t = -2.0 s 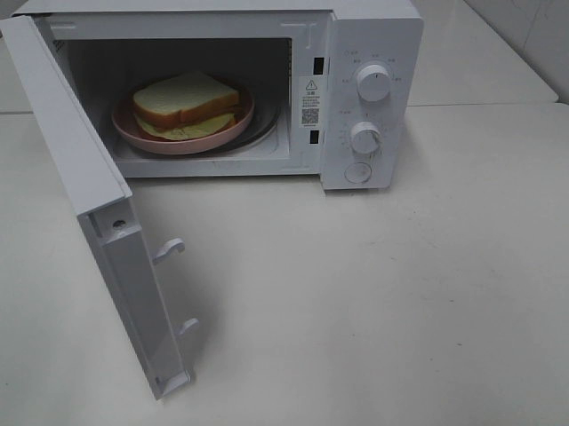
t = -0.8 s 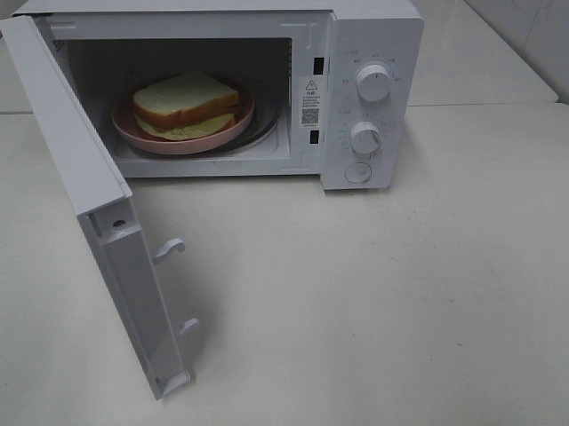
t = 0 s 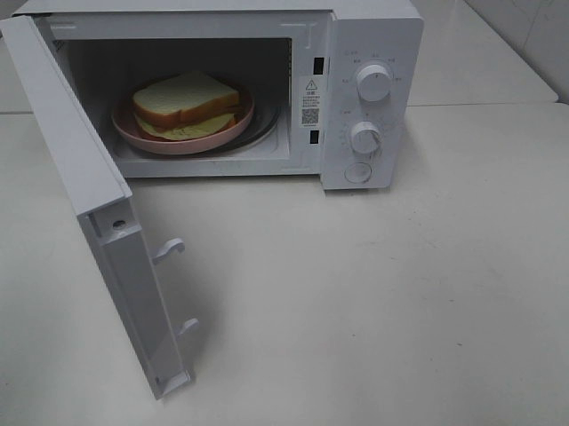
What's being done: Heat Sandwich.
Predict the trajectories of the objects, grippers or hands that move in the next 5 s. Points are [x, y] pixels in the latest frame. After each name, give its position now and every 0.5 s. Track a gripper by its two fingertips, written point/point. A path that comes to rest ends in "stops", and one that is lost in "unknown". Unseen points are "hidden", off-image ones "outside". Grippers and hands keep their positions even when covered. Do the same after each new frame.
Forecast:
white microwave door: [93, 201] [93, 201] [93, 201] [93, 201] [122, 184] [167, 147] [181, 117] [182, 108] stops
left gripper: outside outside outside outside [86, 146]/[92, 156] [126, 138]/[132, 146] [179, 111]/[188, 116] [222, 96]/[233, 99] [236, 91]/[247, 94] [248, 130]/[256, 136] [260, 178]/[267, 188]

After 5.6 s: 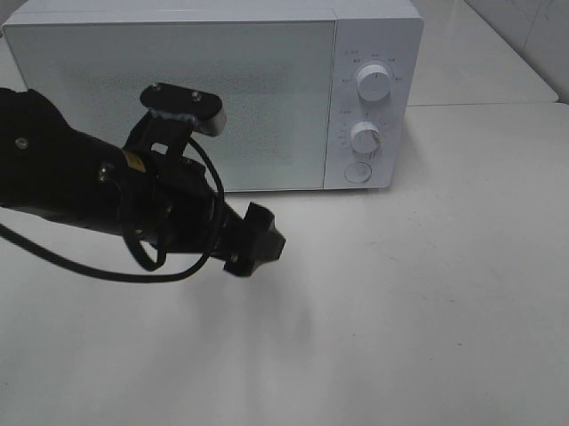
left gripper: [276, 235]/[279, 249] [142, 235]/[137, 252] outside outside outside outside outside outside outside outside outside

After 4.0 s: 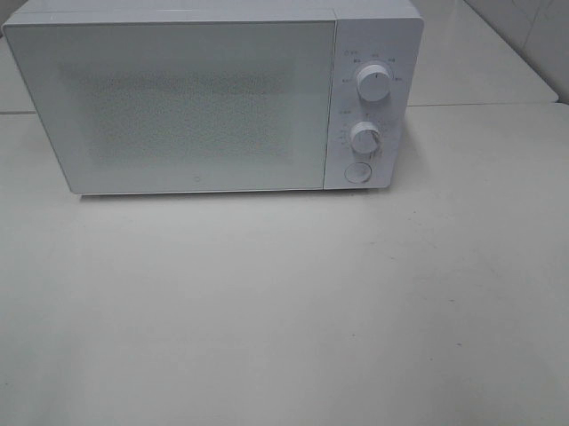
right gripper: outside outside outside [521, 84]/[533, 69] [465, 122]/[498, 110] [435, 123]/[479, 121] [390, 148]/[439, 148] [361, 163]/[413, 163] [356, 162]/[405, 162] [356, 156]/[403, 158] [354, 149]/[397, 151]

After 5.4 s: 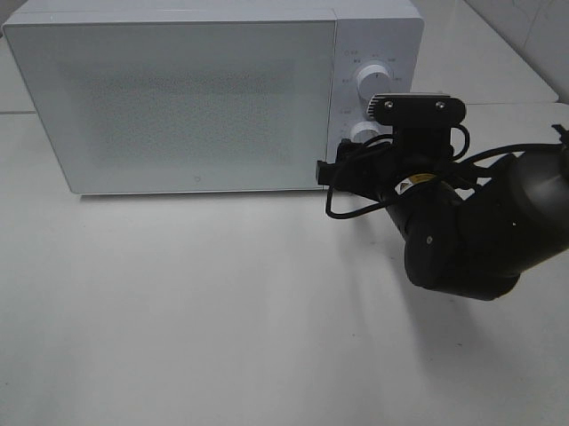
right gripper: [346, 145]/[389, 146] [339, 138]/[383, 140] [340, 138]/[383, 139] [345, 136]/[382, 139] [350, 135]/[380, 138] [352, 132]/[379, 140] [356, 128]/[376, 147] [362, 123]/[370, 151] [366, 123]/[366, 152] [368, 122]/[364, 152] [371, 119]/[368, 156]

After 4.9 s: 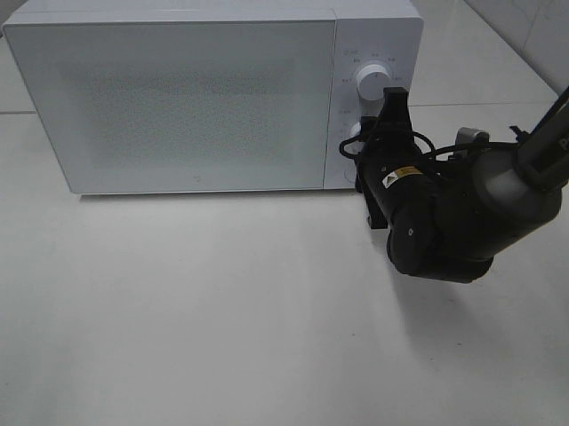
right gripper: [368, 122]/[364, 153] [383, 107]/[383, 169] [348, 153]/[384, 187] [343, 208]/[365, 202] [424, 224]/[421, 208] [560, 238]/[553, 217] outside outside outside outside outside

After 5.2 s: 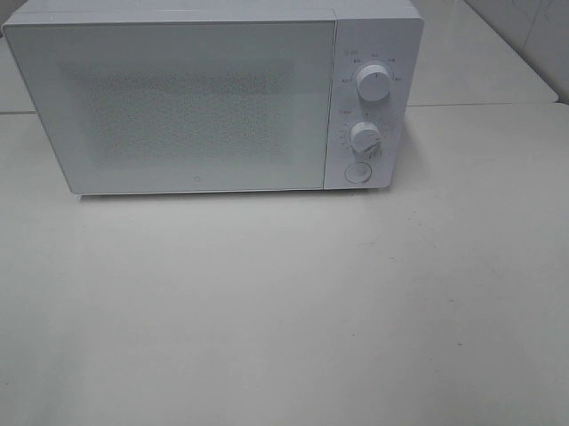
right gripper: outside outside outside outside [487, 121]/[540, 120] [401, 166]/[464, 169] [355, 192]/[412, 193] [360, 178]/[394, 185] [382, 172]/[392, 197] [383, 181]/[387, 206] [380, 195]/[383, 214]

